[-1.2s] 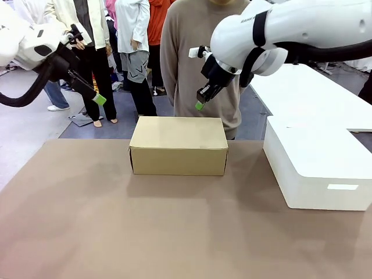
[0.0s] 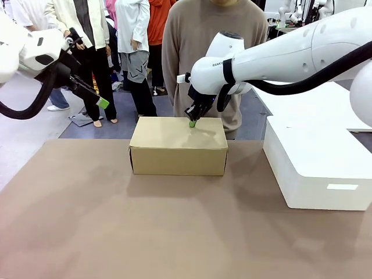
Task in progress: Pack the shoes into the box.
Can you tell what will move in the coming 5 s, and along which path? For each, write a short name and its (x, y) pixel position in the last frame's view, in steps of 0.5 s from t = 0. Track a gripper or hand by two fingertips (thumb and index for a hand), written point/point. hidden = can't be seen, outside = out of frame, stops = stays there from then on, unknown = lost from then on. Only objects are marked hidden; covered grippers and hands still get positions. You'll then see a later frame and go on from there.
brown cardboard shoe box: (178, 146) (178, 146) (178, 146) (178, 146) (178, 146) (180, 142) (189, 121) (228, 102) (281, 97) (303, 102) (303, 103)
hand on the left: outside outside outside outside (147, 123)/(143, 129) (128, 118)/(128, 126) (144, 103)/(139, 119) (192, 89)/(197, 107) (267, 89)/(279, 103) (295, 98)/(303, 110) (216, 125)/(216, 133)
hand on the right: outside outside outside outside outside (239, 124)/(235, 130) (229, 100)/(236, 111) outside outside outside outside
robot's right gripper: (195, 125)/(195, 125) (193, 116)/(193, 116) (198, 112)/(197, 112) (228, 113)/(220, 117) (248, 113)/(231, 123) (253, 117)/(233, 130) (254, 119)/(234, 133) stops

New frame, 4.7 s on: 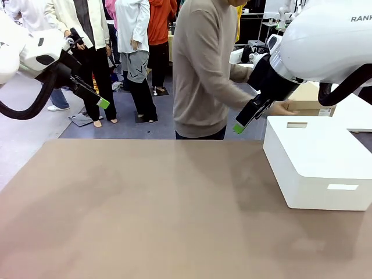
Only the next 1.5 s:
hand on the left: (292, 102)/(299, 113) (166, 140)/(161, 145) (174, 139)/(171, 144) (170, 138)/(169, 144)

